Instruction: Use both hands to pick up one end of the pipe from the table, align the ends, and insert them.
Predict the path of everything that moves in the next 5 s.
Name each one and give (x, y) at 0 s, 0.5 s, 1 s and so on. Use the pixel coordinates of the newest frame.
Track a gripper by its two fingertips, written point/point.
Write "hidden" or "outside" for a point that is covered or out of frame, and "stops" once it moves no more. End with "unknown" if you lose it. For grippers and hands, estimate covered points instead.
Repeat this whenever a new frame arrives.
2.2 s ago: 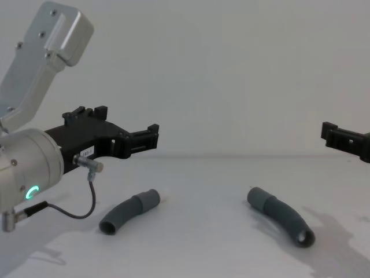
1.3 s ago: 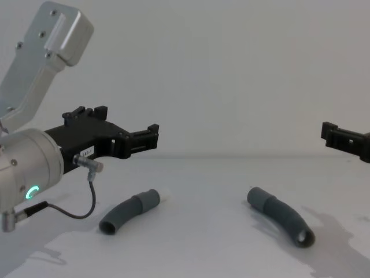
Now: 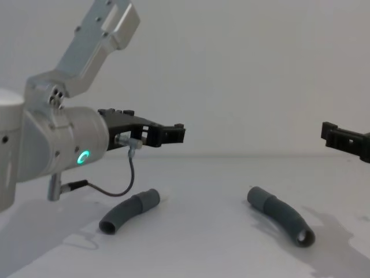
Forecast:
robot's left gripper: (133, 115)/(179, 130) (142, 119)/(187, 134) (143, 129)/(186, 146) (127, 144)/(170, 162) (118, 156)/(161, 173) (112, 172)/(154, 188) (110, 178)/(150, 193) (113, 184)/(152, 199) (115, 191)/(152, 206) (121, 196)/(157, 211) (135, 201)/(156, 209)

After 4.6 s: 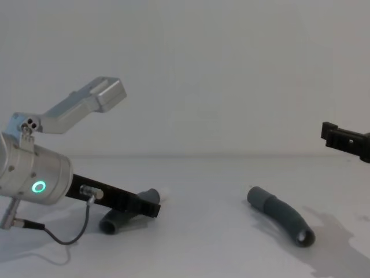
gray hose with white connector: (132, 209) (134, 209) (140, 208) (153, 188) (160, 169) (163, 159) (157, 160) (153, 163) (150, 166) stops
robot's left gripper: (124, 197)/(157, 211) (138, 201)/(155, 209) (147, 202)/(159, 207) (161, 181)/(171, 186) (173, 162)/(181, 168) (180, 155)/(185, 162) (177, 156)/(178, 163) (169, 164)/(170, 171) stops
robot's right gripper: (325, 127)/outside (325, 127)/outside (325, 127)/outside (325, 127)/outside (325, 127)/outside (325, 127)/outside (325, 127)/outside (325, 127)/outside (313, 128)/(365, 118) (281, 154)/(330, 137) (269, 180)/(320, 165)

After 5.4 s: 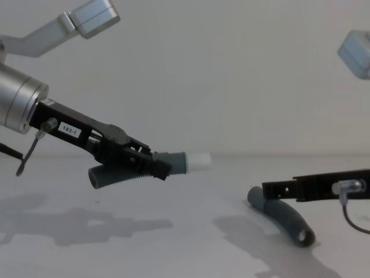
gray hose with open socket: (282, 215) (282, 215) (282, 215) (282, 215) (282, 215) (282, 215) (283, 215) (286, 210) (285, 194) (284, 164) (284, 135)
robot's right gripper: (266, 188)/(318, 178) (264, 199)/(314, 189) (263, 203)/(310, 192) (263, 209)/(309, 198) (264, 212)/(310, 202) (262, 215)/(307, 206) (272, 216)/(298, 210) (280, 216)/(291, 213) (277, 197)/(287, 194) (277, 163)/(286, 158) (278, 131)/(286, 124)

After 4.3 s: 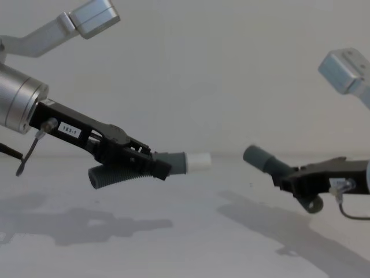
gray hose with open socket: (284, 176) (284, 146) (284, 117) (289, 105) (295, 105) (297, 120) (298, 134) (294, 149) (287, 159) (283, 166) (277, 169)
robot's right gripper: (277, 178)/(287, 173) (278, 145)/(287, 139) (280, 118)/(287, 108) (283, 104)/(288, 91) (296, 114)/(296, 97) (300, 132)/(299, 114) (298, 141)/(297, 123) (294, 155)/(292, 137) (286, 166)/(284, 149) (283, 171)/(282, 156) (276, 175)/(276, 160)

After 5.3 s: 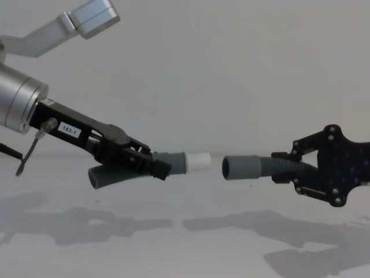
gray hose with open socket: (273, 169) (272, 167) (268, 166) (264, 166) (261, 166) (259, 164) (258, 163) (258, 161) (258, 161) (256, 162) (251, 164)
robot's right gripper: (273, 175)/(273, 160) (271, 173)/(271, 158) (268, 172)/(268, 157) (264, 171)/(264, 157) (260, 172)/(261, 157) (258, 172)/(258, 157) (257, 170)/(258, 155) (258, 167)/(258, 153) (258, 168)/(258, 154) (255, 169)/(255, 155) (252, 171)/(252, 156)

